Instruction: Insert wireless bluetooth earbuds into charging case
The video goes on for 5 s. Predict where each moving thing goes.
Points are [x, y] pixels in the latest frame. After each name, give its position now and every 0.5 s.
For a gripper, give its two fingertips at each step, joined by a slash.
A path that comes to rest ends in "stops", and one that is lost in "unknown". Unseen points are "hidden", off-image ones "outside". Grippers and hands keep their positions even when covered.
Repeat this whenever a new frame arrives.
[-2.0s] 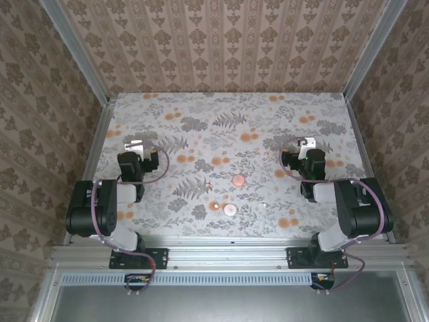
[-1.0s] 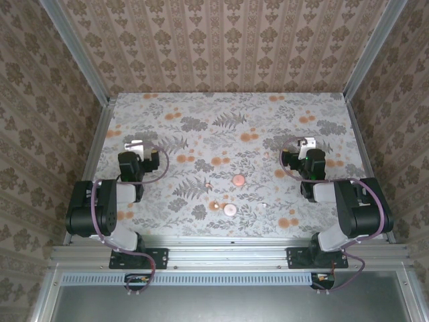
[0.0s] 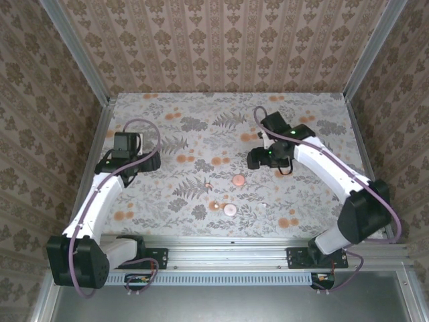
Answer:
round pink charging case: [239, 180] [239, 180] [239, 180] hidden hidden [217, 165] [208, 171] [205, 172] hidden hidden hidden
robot's left gripper: [135, 160]/[155, 157] [135, 174]/[155, 169] [132, 178]/[152, 172] [132, 180]/[152, 174] [149, 175]/[163, 171] [167, 160]/[178, 158] [180, 161]/[189, 160] [187, 165]/[196, 166] [186, 165]/[194, 166] [189, 166]/[195, 167] [191, 166]/[194, 166]
robot's right gripper: [253, 164]/[272, 163] [233, 177]/[250, 177] [230, 180]/[246, 179] [235, 181]/[245, 181] [231, 165]/[240, 162] [212, 168]/[217, 159] [208, 176]/[209, 165] [201, 176]/[201, 165] [193, 172]/[194, 160] [190, 169]/[192, 157] [191, 169]/[192, 157]

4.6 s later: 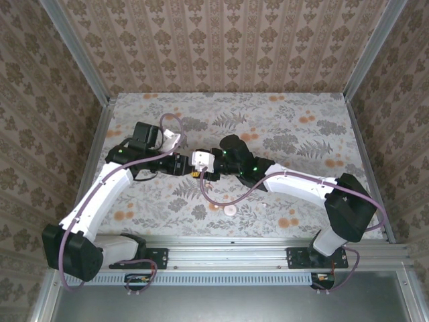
round pink charging case: hidden hidden hidden [189, 163] [193, 169] [196, 172] stops
robot's left gripper: [189, 166]/[195, 167] [191, 166]/[194, 166] [184, 166]/[187, 166] [186, 167]/[187, 169] [191, 172]/[192, 174] [194, 176]/[194, 178] [193, 174]/[195, 182] [193, 175]/[196, 184] [194, 177]/[195, 181] stops
robot's right gripper: [190, 169]/[191, 157] [191, 169]/[192, 157] [195, 171]/[198, 153] [209, 167]/[212, 152] [206, 168]/[206, 155] [201, 178]/[198, 169] [200, 175]/[199, 172] [199, 176]/[198, 172] [198, 178]/[196, 169] [197, 176]/[195, 168] [196, 174]/[195, 164]

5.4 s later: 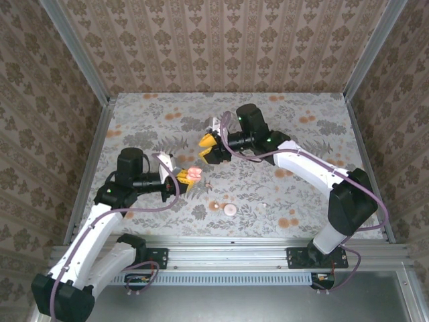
round pink charging case: [194, 174] [180, 162] [163, 153] [154, 150] [151, 150] [152, 150] [153, 150] [154, 150] [158, 150] [162, 149] [169, 149]
robot's left gripper: [193, 178]/[194, 181] [182, 168]/[184, 170] [163, 157]/[166, 158] [154, 155]/[157, 156] [152, 154]/[156, 155] [152, 154]/[156, 155] [153, 155]/[156, 155] [153, 155]/[156, 155] [158, 154]/[161, 155] [163, 154]/[166, 155] [170, 150]/[173, 151]
robot's right gripper: [198, 155]/[199, 145] [208, 152]/[215, 146] [213, 170]/[220, 165] [207, 180]/[213, 174] [203, 185]/[208, 178] [205, 186]/[209, 179] [206, 186]/[210, 179] [209, 184]/[211, 180] [212, 176]/[215, 173] [206, 168]/[210, 166] [210, 154]/[214, 152]

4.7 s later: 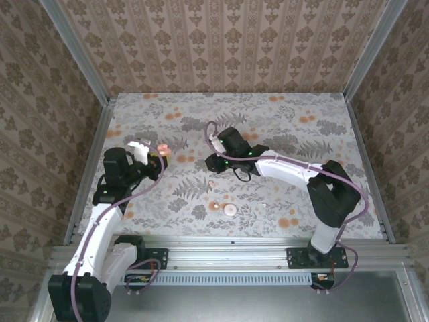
round pink charging case: [164, 149] [174, 149] [182, 150] [190, 153] [191, 154] [184, 158] [174, 163] [165, 167] stops
robot's left gripper: [164, 154]/[167, 155] [180, 150]/[182, 151] [182, 153]/[185, 155] [191, 156]/[193, 158] [192, 157]/[194, 160] [186, 158]/[189, 161] [168, 170]/[171, 171] [165, 172]/[169, 173] stops
robot's right gripper: [208, 162]/[211, 160] [214, 149]/[217, 148] [214, 144]/[217, 142] [200, 143]/[202, 140] [192, 147]/[194, 144] [202, 150]/[205, 148] [211, 170]/[217, 168] [208, 180]/[215, 176] [208, 181]/[214, 176] [208, 184]/[214, 179] [211, 185]/[215, 182]

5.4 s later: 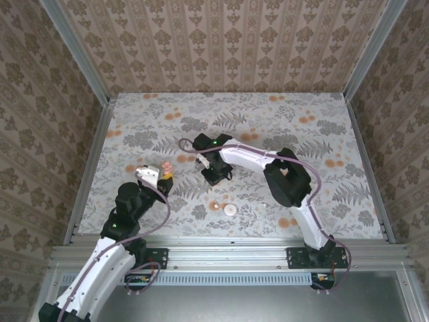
round pink charging case: [167, 167] [181, 164] [191, 160] [191, 159] [189, 158] [189, 158] [189, 157] [188, 157] stops
robot's left gripper: [167, 172]/[171, 173] [182, 169]/[185, 171] [191, 162]/[194, 164] [192, 162]/[195, 164] [191, 160]/[194, 163] [191, 161]/[193, 163] [191, 160]/[193, 163] stops
robot's right gripper: [214, 182]/[217, 180] [213, 154]/[216, 153] [200, 146]/[201, 144] [193, 151]/[194, 149] [191, 153]/[192, 151] [190, 156]/[190, 154] [190, 155]/[191, 153] [189, 157]/[190, 154] [188, 158]/[190, 154] [188, 156]/[190, 152] [189, 154]/[191, 150]

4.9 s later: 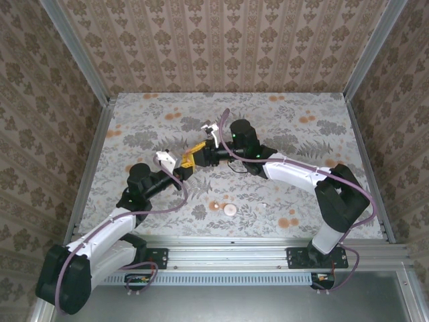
robot's right gripper: [188, 155]/[191, 151] [196, 146]/[199, 142] [227, 138]/[233, 137] [259, 141]/[267, 139] [264, 151]/[272, 149] [265, 154]/[272, 152] [265, 155]/[272, 153] [265, 155]/[271, 154] [265, 156]/[269, 155] [265, 157]/[268, 156] [248, 152]/[251, 152]

